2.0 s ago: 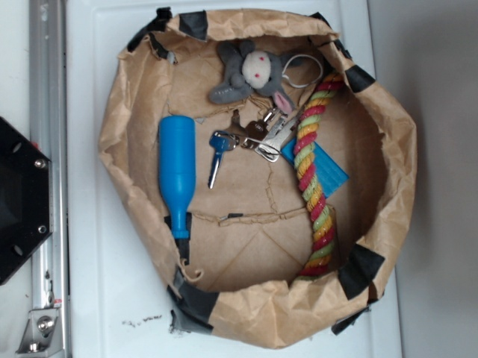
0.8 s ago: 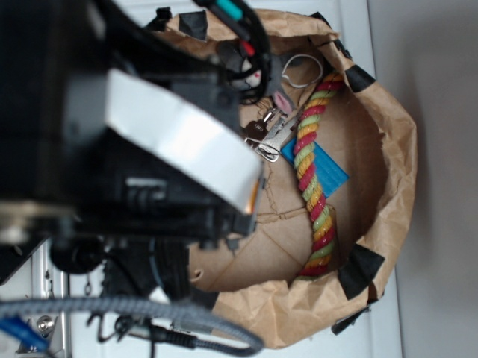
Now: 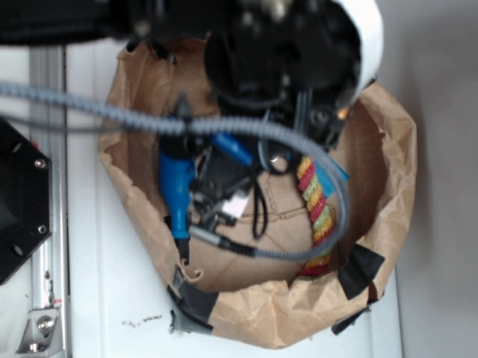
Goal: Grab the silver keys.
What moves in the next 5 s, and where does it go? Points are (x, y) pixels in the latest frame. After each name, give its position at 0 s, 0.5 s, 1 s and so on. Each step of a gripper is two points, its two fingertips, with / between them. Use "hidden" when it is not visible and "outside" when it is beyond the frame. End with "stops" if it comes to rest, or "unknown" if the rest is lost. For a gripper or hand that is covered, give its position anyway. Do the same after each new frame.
bunch of silver keys: (251, 139) (251, 139) (251, 139) (251, 139) (251, 139) (250, 139) (248, 139) (248, 140) (246, 140) (245, 141) (239, 145)
blue plastic bottle: (178, 170) (178, 170) (178, 170) (178, 170) (178, 170) (157, 164) (152, 160) (160, 155) (172, 155) (170, 155) (164, 154)
gray plush bunny: hidden hidden hidden (252, 75) hidden (235, 63) (230, 63) (229, 68) (243, 73) stops
black robot gripper: (233, 119)/(281, 137) (225, 121)/(269, 138) (232, 130)/(272, 149) (233, 125)/(273, 143) (240, 130)/(278, 146) (207, 124)/(243, 141) (199, 119)/(236, 136) (209, 119)/(244, 134) (229, 116)/(269, 131) (222, 122)/(258, 137) (205, 125)/(232, 137)

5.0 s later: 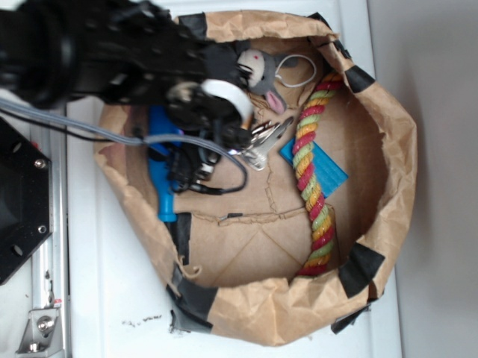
bunch of silver keys: (239, 145) (222, 147) (232, 152) (235, 149) hidden hidden (240, 153) stops
blue plastic bottle: (164, 154) (132, 144) (153, 157) (172, 158) (183, 160) stops
black robot gripper: (205, 125)/(232, 137) (162, 120)/(191, 133) (193, 127)/(224, 140) (247, 143)/(287, 157) (228, 142)/(275, 160) (213, 125)/(259, 144) (206, 117)/(251, 136) (226, 121)/(268, 139) (246, 121)/(287, 137) (240, 122)/(279, 140) (237, 126)/(275, 143)

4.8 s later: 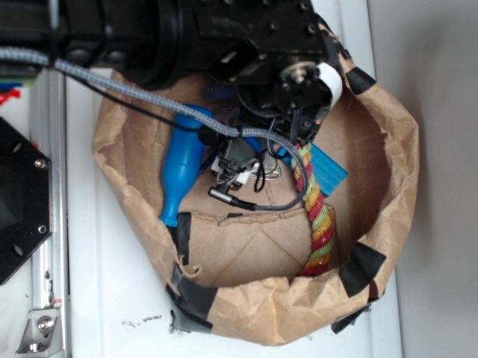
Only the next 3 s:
bunch of silver keys: (243, 153) (243, 153) (243, 153) (243, 152) (246, 143) (230, 123) (213, 125)
black robot gripper: (238, 122)/(276, 140) (236, 132)/(274, 148) (237, 137)/(270, 150) (243, 141)/(261, 148) (252, 131)/(264, 136) (246, 107)/(258, 113) (234, 106)/(246, 111)

